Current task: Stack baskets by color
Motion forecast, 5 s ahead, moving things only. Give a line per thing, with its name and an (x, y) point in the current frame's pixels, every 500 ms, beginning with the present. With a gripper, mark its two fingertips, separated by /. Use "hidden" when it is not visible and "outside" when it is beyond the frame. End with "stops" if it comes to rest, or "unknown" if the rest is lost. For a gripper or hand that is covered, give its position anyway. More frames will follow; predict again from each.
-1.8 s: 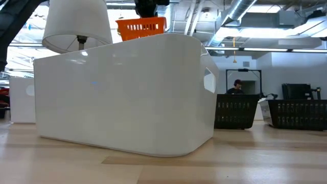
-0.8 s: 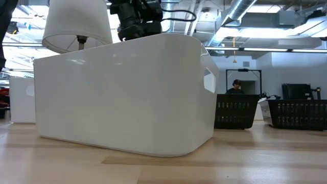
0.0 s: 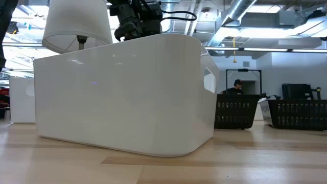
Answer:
robot's left gripper: (147, 71)/(146, 70) (149, 67)/(148, 66) (161, 37)/(163, 34) (157, 39)/(160, 32) (127, 24)/(126, 12) (103, 6)/outside (77, 1)/outside (45, 57)/(61, 53) (29, 46)/(56, 40) (39, 56)/(66, 50) (87, 63)/(99, 58)
robot's right gripper: outside outside/(227, 0) (243, 11)/(245, 16) (244, 15)/(247, 19) (242, 14)/(244, 18) (236, 11)/(237, 15) stops

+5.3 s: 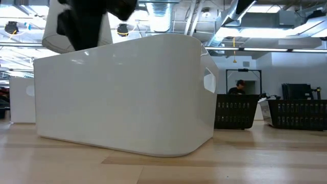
white plastic basket: (127, 95) (127, 95) (127, 95) (128, 81) (130, 45) (126, 32) (110, 36) (88, 43) (66, 50) (57, 51) (55, 47)
robot's left gripper: (85, 61)/(91, 52) (107, 27)/(89, 9) (101, 49)/(67, 32) (96, 86)/(75, 82) (89, 47)/(89, 47) (88, 28)/(88, 28) (89, 26)/(89, 26) (70, 20)/(70, 20) (38, 43)/(38, 43) (37, 54)/(37, 54) (32, 52)/(32, 52)
robot's right gripper: (237, 11)/(236, 15) (236, 11)/(236, 15) (237, 11)/(237, 15) (237, 12)/(237, 15) (238, 12)/(238, 15) (235, 11)/(235, 15) (231, 11)/(232, 15) (229, 16)/(231, 19) (225, 21)/(228, 24) (226, 24)/(230, 26) (227, 24)/(230, 27)

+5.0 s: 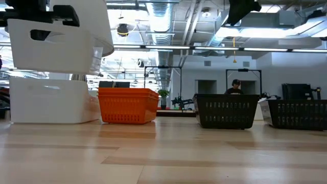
white plastic basket: (55, 47) (54, 49) (53, 50) (54, 50) (57, 54) (56, 54) (55, 54) (59, 61) (57, 58) (58, 60) (54, 60)
robot's left gripper: (32, 52)/(32, 52) (31, 53)/(31, 53) (30, 54)/(30, 54) (33, 54)/(33, 54) (38, 57)/(38, 57) (31, 58)/(31, 58) (34, 59)/(34, 59) (39, 63)/(39, 63) (35, 62)/(35, 62) (37, 65)/(37, 65) (32, 64)/(32, 64)

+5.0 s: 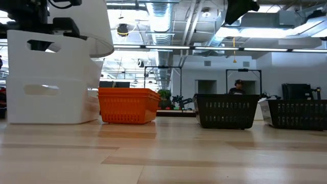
white plastic basket: (55, 59) (50, 67) (54, 65) (58, 62) (61, 61) (61, 62) (60, 62) (59, 71) (56, 87) (55, 91) (55, 91)
white plastic basket: (242, 107) (242, 107) (242, 107) (242, 107) (242, 107) (242, 107) (242, 107) (242, 107) (242, 107) (242, 107) (238, 99)
robot's left gripper: (32, 64)/(32, 64) (32, 63)/(26, 63) (45, 63)/(29, 64) (45, 66)/(44, 66) (40, 65)/(40, 65) (41, 66)/(40, 66) (39, 65)/(39, 65) (44, 64)/(37, 64) (79, 59)/(70, 61) (126, 6)/(129, 3) (126, 3)/outside
robot's right gripper: (224, 23)/(228, 26) (224, 23)/(228, 26) (225, 24)/(228, 26) (225, 24)/(229, 26) (225, 24)/(229, 26) (225, 24)/(228, 26) (225, 24)/(228, 26) (225, 24)/(228, 26) (225, 24)/(228, 26) (216, 58)/(220, 59) (214, 96)/(219, 96)

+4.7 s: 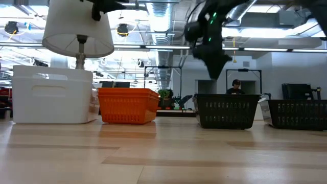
white plastic basket: (242, 107) (234, 93) (225, 78) (215, 60) (193, 35) (170, 38) (155, 77) (163, 96) (166, 98) (171, 98) (180, 71)
black slotted basket: (226, 111) (226, 111) (226, 111) (226, 111) (226, 111) (226, 111) (228, 111) (233, 111) stops
robot's left gripper: (127, 7)/(129, 2) (127, 3)/outside outside outside outside outside outside (59, 26)/(75, 13) (77, 55)/(93, 42) (114, 86)/(128, 76) (124, 89)/(124, 88)
robot's right gripper: (212, 80)/(216, 80) (215, 98)/(219, 98) (216, 94)/(216, 94) (209, 48)/(209, 48) (199, 13)/(199, 13) outside (153, 49)/(153, 49) (155, 48)/(154, 57) outside outside outside

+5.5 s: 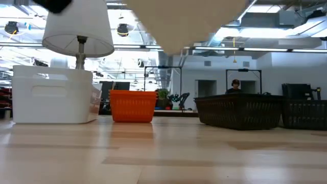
white plastic basket: (184, 5) (88, 15) (64, 43) (54, 59) (55, 61) (56, 72) (56, 80) stops
black slotted basket: (239, 111) (239, 111) (239, 111) (239, 111) (239, 111) (239, 111) (239, 111) (239, 111) (239, 111) (235, 111) (229, 111)
black slotted basket: (303, 114) (303, 114) (303, 114) (303, 114) (303, 114) (303, 114) (303, 114) (303, 114) (303, 113) (299, 112) (295, 114)
robot's left gripper: outside (59, 14)/(59, 14) (46, 48)/(46, 48) (33, 56)/(33, 56) (36, 57)/(36, 57) (38, 58)/(42, 57) (42, 44)/(60, 38) outside outside outside outside
robot's right gripper: outside outside outside outside outside outside outside (266, 56)/(271, 54) (287, 92)/(298, 95) (308, 103)/(317, 105) (239, 99)/(245, 101)

